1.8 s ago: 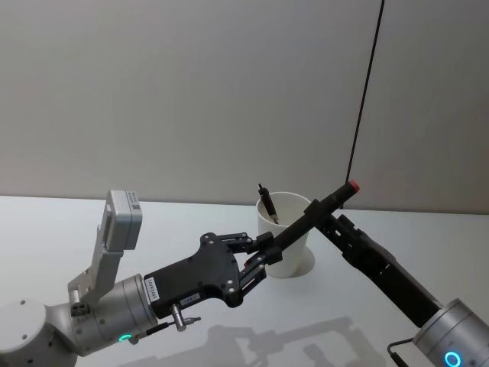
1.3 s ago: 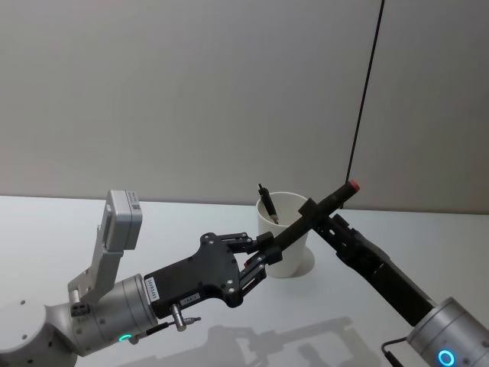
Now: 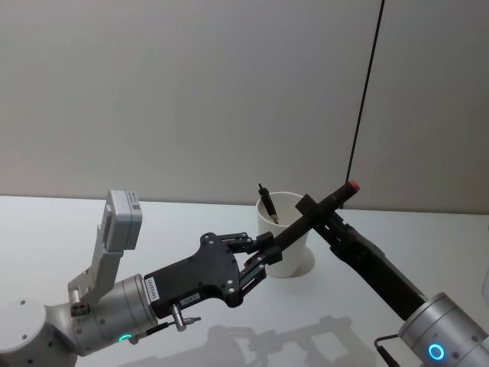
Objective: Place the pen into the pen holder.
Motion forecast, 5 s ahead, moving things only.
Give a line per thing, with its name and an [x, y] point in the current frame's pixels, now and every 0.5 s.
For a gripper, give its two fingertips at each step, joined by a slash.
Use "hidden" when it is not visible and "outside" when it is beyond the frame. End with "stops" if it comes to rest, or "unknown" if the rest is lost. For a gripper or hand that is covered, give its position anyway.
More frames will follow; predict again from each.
black marker with red ends: [302, 226] [301, 225] [302, 224] [303, 224] [306, 217] [321, 183] [330, 160] [332, 154] [327, 161] [313, 171] [303, 180]
left gripper: [272, 239]/[280, 252] [272, 239]/[280, 252] [272, 236]/[282, 254] [268, 229]/[288, 262] [263, 223]/[292, 271] stops
right gripper: [304, 214]/[303, 199] [309, 211]/[311, 202] [313, 210]/[316, 204] [313, 210]/[316, 204] [315, 202]/[319, 196] [326, 170]/[332, 164] [331, 149]/[338, 143] [331, 143]/[340, 139] [325, 148]/[335, 147] [311, 157]/[322, 156] [301, 166]/[315, 164]

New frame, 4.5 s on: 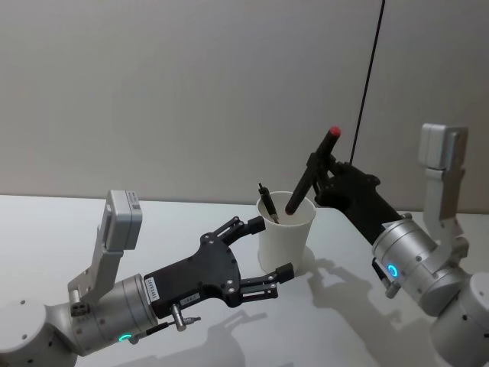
black marker with red ends: [313, 171] [303, 180] [299, 207] [296, 224] stops
left gripper: [263, 223]/[292, 271] [263, 223]/[292, 271] [263, 223]/[292, 271] [263, 223]/[292, 271] [261, 223]/[291, 270] [258, 223]/[289, 268] [244, 224]/[280, 265] [221, 223]/[261, 259] [191, 221]/[236, 252] [160, 218]/[209, 245] [145, 216]/[196, 242]
right gripper: [311, 157]/[322, 156] [301, 166]/[315, 164] [293, 170]/[316, 166] [285, 174]/[320, 167] [286, 175]/[332, 166] [302, 171]/[349, 164] [316, 195]/[366, 186] [330, 233]/[381, 222] [337, 255]/[390, 242] stops

